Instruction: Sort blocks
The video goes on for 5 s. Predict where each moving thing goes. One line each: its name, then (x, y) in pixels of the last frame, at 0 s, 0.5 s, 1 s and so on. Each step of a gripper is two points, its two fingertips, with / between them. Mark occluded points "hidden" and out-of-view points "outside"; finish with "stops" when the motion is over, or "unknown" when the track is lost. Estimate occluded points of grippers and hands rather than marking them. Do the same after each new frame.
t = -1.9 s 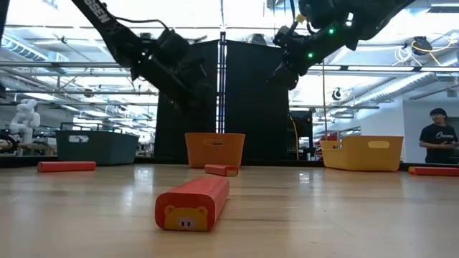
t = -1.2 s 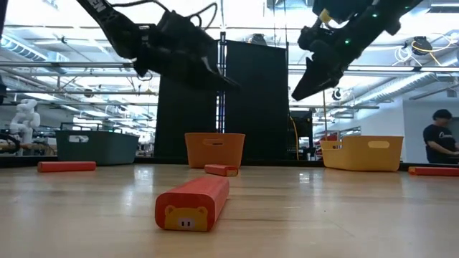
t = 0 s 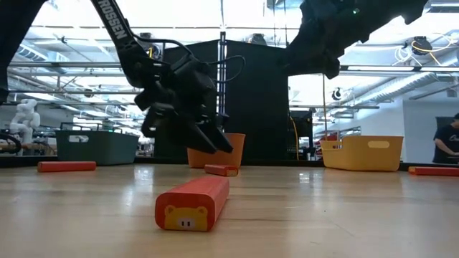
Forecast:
red wooden block: (221, 171) (220, 171) (220, 166) (227, 143) (229, 114) (215, 107) (207, 128) hidden hidden hidden hidden
red wooden block: (67, 166) (67, 166) (67, 166) (67, 166) (67, 166) (67, 166) (67, 166) (67, 166) (67, 166) (69, 166) (82, 163)
robot's left gripper: (229, 151)/(212, 151) (224, 166)/(209, 170) (214, 174)/(201, 175) (216, 173)/(210, 173) (230, 116)/(230, 115) (202, 114)/(208, 111) (204, 129)/(211, 126) (205, 119)/(215, 114) (146, 124)/(154, 120) (79, 146)/(85, 148) (63, 166)/(68, 171)
robot's right gripper: (276, 64)/(281, 73) (278, 67)/(282, 76) (278, 68)/(282, 76) (279, 71)/(281, 75) (286, 84)/(287, 86) (277, 75)/(280, 75) (277, 74)/(280, 75) (277, 75)/(280, 75) (280, 80)/(282, 79) stops

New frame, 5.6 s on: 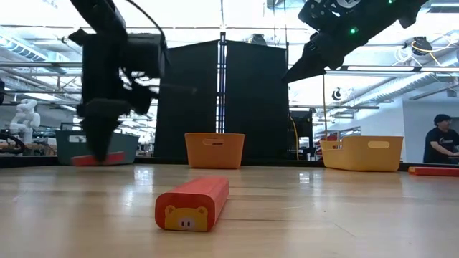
red wooden block: (98, 159) (191, 109) (212, 112) (213, 121) hidden hidden hidden hidden hidden hidden hidden
robot's left gripper: (94, 161)/(95, 162) (205, 107)/(209, 105) (212, 124)/(217, 122) (210, 120)/(218, 116) (189, 102)/(194, 96) (45, 110)/(44, 105) outside outside outside outside outside

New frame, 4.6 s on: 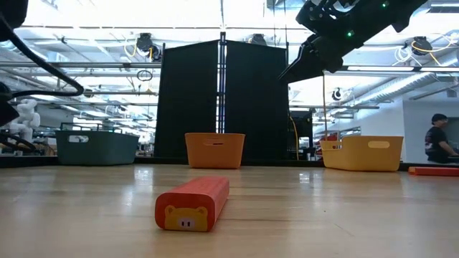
red wooden block: hidden hidden (91, 143) (141, 132) (191, 120) hidden hidden hidden hidden hidden hidden
robot's left gripper: outside outside (87, 147)/(87, 146) (207, 107)/(211, 105) (213, 118)/(217, 113) (218, 118)/(225, 111) (226, 97)/(232, 89) (248, 77)/(247, 70) (201, 85)/(197, 80) (202, 13)/(194, 7) (212, 48)/(205, 44)
robot's right gripper: (278, 82)/(279, 80) (279, 83)/(279, 81) (287, 94)/(286, 90) (278, 89)/(280, 85) (272, 111)/(275, 105) (271, 112)/(271, 105) (271, 112)/(271, 104) (255, 91)/(257, 88) (285, 80)/(286, 88) (349, 28)/(366, 57) outside

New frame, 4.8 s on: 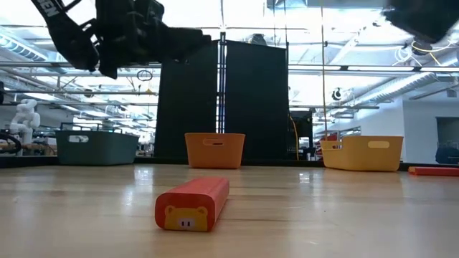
red wooden block: hidden hidden hidden hidden hidden (296, 99) (247, 78) (247, 83) (247, 84) (241, 92) (226, 110)
robot's left gripper: (210, 37)/(202, 32) (218, 56)/(212, 53) (226, 57)/(219, 54) (226, 60)/(219, 56) (225, 56)/(216, 52) (251, 51)/(237, 39) (250, 51)/(234, 39) (257, 67)/(245, 57) (259, 72)/(247, 63) (255, 70)/(250, 66) (247, 78)/(243, 74)
robot's right gripper: outside outside outside outside outside (260, 82)/(264, 90) (242, 74)/(246, 80) (242, 77)/(245, 82) (242, 79)/(246, 84) (242, 80)/(246, 85) (252, 94)/(260, 95)

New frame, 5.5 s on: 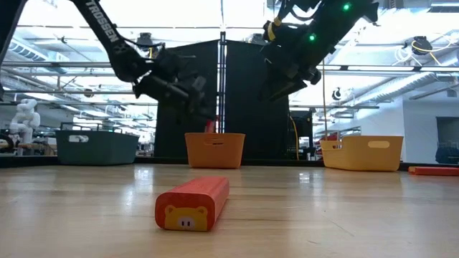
robot's left gripper: (217, 122)/(220, 118) (216, 123)/(223, 117) (213, 102)/(216, 95) (205, 110)/(213, 100) (193, 136)/(211, 114) (235, 132)/(226, 138) (225, 112)/(151, 137) (229, 146)/(164, 162) (217, 166)/(150, 181) (224, 162)/(159, 181) (217, 215)/(151, 226)
robot's right gripper: (259, 101)/(268, 101) (261, 100)/(268, 100) (266, 105)/(273, 104) (284, 101)/(288, 105) (286, 97)/(288, 101) (293, 108)/(292, 112) (291, 105)/(290, 109) (304, 118)/(302, 119) (300, 122)/(299, 121) (293, 122)/(295, 122) (287, 124)/(290, 124)

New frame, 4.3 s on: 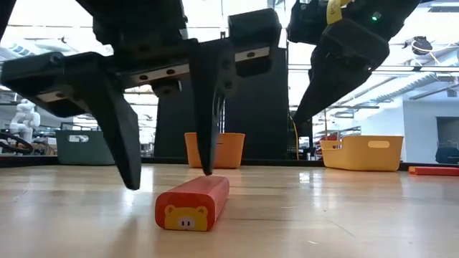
red block with bear face: (193, 203) (194, 203) (188, 201) (179, 188) (200, 142) (221, 95) hidden hidden hidden hidden hidden
robot's left gripper: (204, 171)/(139, 185) (227, 194)/(161, 211) (193, 196)/(148, 200) (179, 177)/(155, 178) (202, 94)/(191, 93) (214, 98)/(213, 98) (215, 117)/(217, 117) (219, 95)/(221, 90) (221, 68)/(221, 65) (215, 78)/(214, 75) (217, 76)/(216, 73)
robot's right gripper: (295, 122)/(295, 122) (288, 123)/(291, 123) (289, 126)/(291, 124) (289, 125)/(291, 124) (310, 134)/(312, 131) (324, 138)/(325, 132) (330, 146)/(329, 140) (401, 142)/(396, 137) (411, 145)/(401, 144) (438, 158)/(424, 155) (431, 173)/(415, 170)

